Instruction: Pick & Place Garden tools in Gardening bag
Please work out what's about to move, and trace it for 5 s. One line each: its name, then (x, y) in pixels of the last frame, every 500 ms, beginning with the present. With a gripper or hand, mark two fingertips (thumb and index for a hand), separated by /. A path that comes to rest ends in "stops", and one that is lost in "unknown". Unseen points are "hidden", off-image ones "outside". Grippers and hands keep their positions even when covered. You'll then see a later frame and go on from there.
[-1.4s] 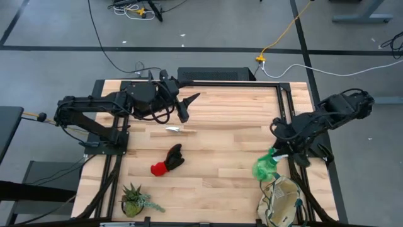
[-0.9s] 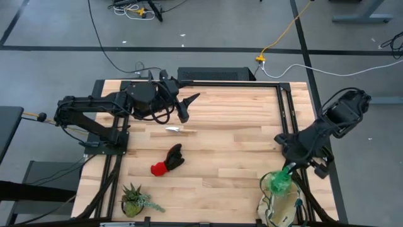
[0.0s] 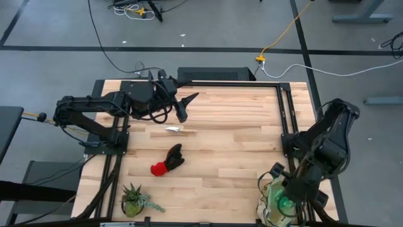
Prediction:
green spray bottle: (285, 201) (281, 204) (277, 207) (273, 207) (270, 206) (269, 206) (269, 207) (268, 207) (266, 208) (264, 208) (262, 207)
canvas gardening bag: (279, 201) (277, 201) (275, 201) (272, 200) (269, 199) (269, 199) (269, 200) stops
robot's right gripper: (289, 198)/(286, 196) (288, 206)/(285, 204) (282, 209)/(280, 207) (280, 210)/(278, 208) (281, 211)/(278, 210) (280, 213)/(277, 211) (274, 208)/(272, 207) (277, 208)/(275, 206) (272, 204)/(271, 201) (269, 199)/(269, 196) (260, 198)/(260, 195)

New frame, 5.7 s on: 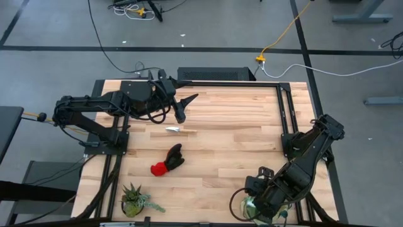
robot's left gripper: (192, 82)/(198, 94) (192, 82)/(198, 94) (190, 89)/(194, 101) (186, 97)/(190, 109) (186, 95)/(190, 106) (186, 95)/(190, 106) (186, 94)/(190, 106) (186, 94)/(190, 105) (186, 94)/(190, 105) (184, 96)/(187, 107) (177, 92)/(180, 102)
robot's right gripper: (253, 202)/(254, 195) (252, 199)/(253, 188) (245, 171)/(247, 161) (240, 153)/(242, 142) (242, 133)/(244, 121) (245, 117)/(248, 105) (239, 117)/(241, 107) (247, 106)/(250, 96) (257, 95)/(260, 86) (256, 94)/(259, 85) (252, 99)/(255, 90)

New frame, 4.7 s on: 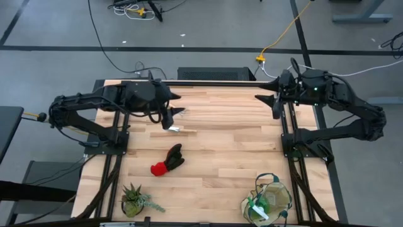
human hand: outside outside outside outside outside (146, 224)/(147, 216) (146, 224)/(146, 217) (145, 225)/(145, 218) (147, 225)/(147, 218) (151, 222)/(153, 214) (153, 221)/(155, 214)
robot's left gripper: (180, 98)/(184, 108) (172, 90)/(175, 99) (165, 86)/(167, 94) (170, 90)/(171, 98) (172, 95)/(173, 103) (172, 94)/(173, 102) (166, 101)/(167, 108) (169, 101)/(169, 107) (170, 100)/(171, 106) (178, 93)/(178, 99) (180, 92)/(181, 99)
robot's right gripper: (255, 96)/(258, 87) (252, 99)/(255, 90) (252, 98)/(255, 89) (253, 95)/(257, 86) (252, 96)/(256, 86) (250, 97)/(254, 87) (247, 98)/(251, 88) (244, 99)/(248, 89) (245, 100)/(249, 91) (245, 101)/(249, 91) (243, 97)/(247, 87)

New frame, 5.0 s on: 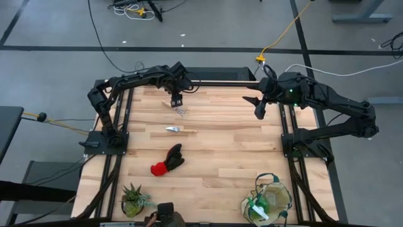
human hand: (153, 221)/(156, 214) (154, 220)/(157, 212) (154, 219)/(158, 211) (153, 218)/(160, 209) (151, 218)/(158, 209) (148, 219)/(156, 210) (148, 219)/(155, 211) (148, 219)/(154, 212) (145, 221)/(151, 213) stops
robot's left gripper: (180, 92)/(181, 98) (182, 90)/(183, 97) (182, 87)/(183, 94) (181, 95)/(178, 101) (177, 97)/(175, 103) (175, 100)/(172, 106) (174, 100)/(172, 106) (175, 98)/(172, 104) (170, 101)/(168, 107) stops

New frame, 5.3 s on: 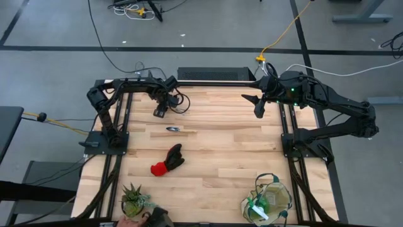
small wooden-handled rake: (174, 107) (174, 107) (176, 106) (187, 94) (196, 86) (200, 95) (204, 103) (204, 102) (200, 99) (195, 94) (197, 91)
human hand: (142, 222)/(149, 214) (141, 223)/(147, 216) (144, 226)/(147, 219) (153, 226)/(155, 220) (160, 226)/(162, 220) outside outside outside outside outside outside
robot's left gripper: (168, 104)/(166, 109) (168, 105)/(167, 108) (167, 107)/(167, 109) (179, 96)/(179, 98) (188, 90)/(188, 93) (190, 99)/(190, 102) (196, 107)/(196, 110) (195, 100)/(194, 104) (191, 102)/(191, 106) (190, 98)/(190, 102) (195, 95)/(195, 99)

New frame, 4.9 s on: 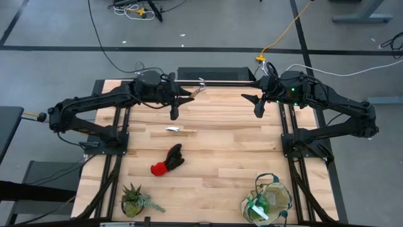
small wooden-handled rake: (197, 90) (199, 93) (199, 91) (199, 90) (199, 91) (199, 92) (198, 89) (195, 79) (195, 82) (195, 84) (196, 85)
robot's left gripper: (194, 96)/(194, 99) (196, 99)/(197, 102) (197, 97)/(197, 100) (198, 97)/(198, 101) (198, 99)/(198, 102) (198, 99)/(198, 102) (198, 96)/(198, 100) (195, 89)/(196, 91) (196, 91)/(196, 92) (196, 95)/(196, 95) (196, 96)/(197, 96)
robot's right gripper: (241, 94)/(245, 85) (241, 94)/(245, 85) (239, 83)/(243, 75) (240, 74)/(245, 67) (222, 88)/(224, 80) (206, 99)/(208, 89) (209, 99)/(210, 88) (212, 91)/(216, 79) (216, 85)/(218, 75) (212, 88)/(210, 82) (204, 92)/(202, 86)

